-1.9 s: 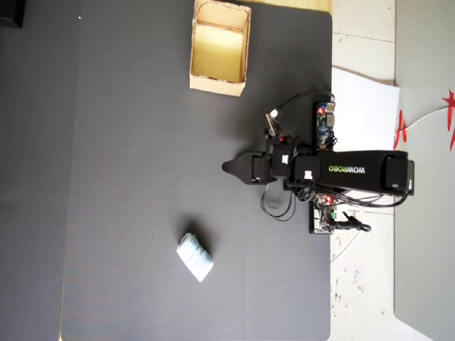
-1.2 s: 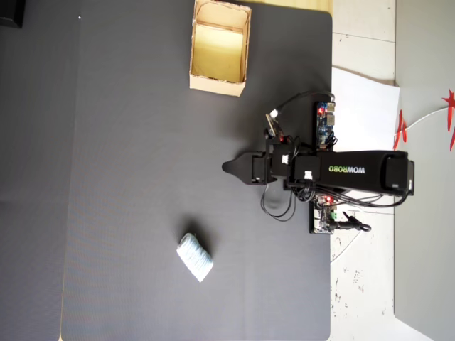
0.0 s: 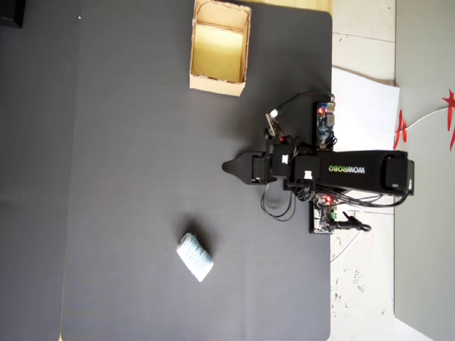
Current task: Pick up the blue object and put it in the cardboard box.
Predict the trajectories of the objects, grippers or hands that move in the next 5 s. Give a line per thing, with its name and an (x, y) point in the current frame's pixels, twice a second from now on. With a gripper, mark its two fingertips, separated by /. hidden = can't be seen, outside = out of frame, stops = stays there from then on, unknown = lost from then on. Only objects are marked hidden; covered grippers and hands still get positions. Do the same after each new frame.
black robot gripper: (223, 167)/(225, 167) (223, 167)/(225, 167) (223, 167)/(225, 167) (223, 174)/(225, 174) (224, 184)/(224, 183) (225, 193)/(224, 192) (224, 213)/(223, 211) (223, 234)/(222, 232) (213, 255)/(218, 248) (190, 271)/(209, 255) (183, 271)/(203, 257)

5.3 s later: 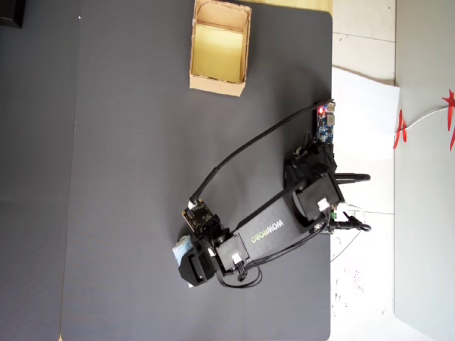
light blue spool of thread: (189, 261) (193, 241) (200, 213) (208, 180) (215, 117) (221, 58) (220, 37) stops
black robot gripper: (179, 270)/(199, 259) (182, 250)/(200, 241) (189, 219)/(204, 214) (198, 180)/(210, 180) (207, 111)/(217, 120) (215, 47)/(222, 65) (218, 19)/(224, 45) (219, 39)/(224, 65) (218, 97)/(222, 110) (217, 155)/(220, 156) (221, 156)/(224, 157)

